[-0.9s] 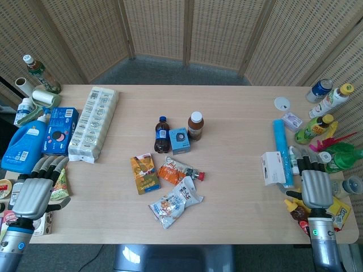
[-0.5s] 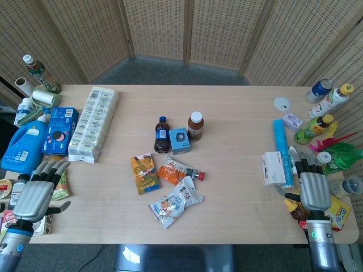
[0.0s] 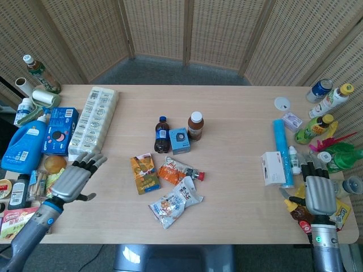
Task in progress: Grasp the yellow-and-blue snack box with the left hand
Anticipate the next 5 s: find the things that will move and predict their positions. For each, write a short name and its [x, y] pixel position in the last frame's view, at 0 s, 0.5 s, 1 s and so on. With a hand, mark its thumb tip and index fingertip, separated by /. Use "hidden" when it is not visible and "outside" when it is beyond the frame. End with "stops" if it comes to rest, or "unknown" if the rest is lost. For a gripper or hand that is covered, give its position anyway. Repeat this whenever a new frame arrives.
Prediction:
left robot hand: [95, 194]/[106, 158] [135, 184]/[152, 155] [143, 186]/[161, 160] [140, 182]/[158, 156] [130, 185]/[149, 158] [135, 186]/[154, 159] [134, 186]/[152, 158] [136, 185]/[154, 159] [146, 186]/[164, 160] [145, 188]/[161, 160] [142, 187]/[157, 158]
right robot hand: [280, 188]/[298, 154] [296, 193]/[319, 156] [303, 195]/[328, 162] [299, 194]/[324, 162] [296, 196]/[320, 163] [301, 200]/[326, 167] [299, 200]/[324, 168] [300, 202]/[325, 169] [304, 204]/[329, 172] [302, 205]/[327, 173] [301, 205]/[327, 174]

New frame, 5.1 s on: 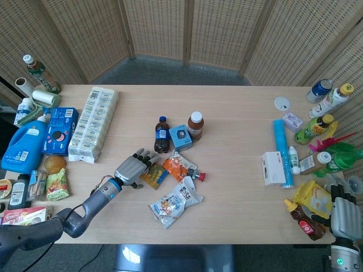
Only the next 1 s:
left robot hand: [142, 186]/[158, 158] [143, 181]/[150, 163] [142, 178]/[147, 158]
right robot hand: [302, 206]/[327, 174] [300, 205]/[325, 173] [296, 203]/[320, 172]

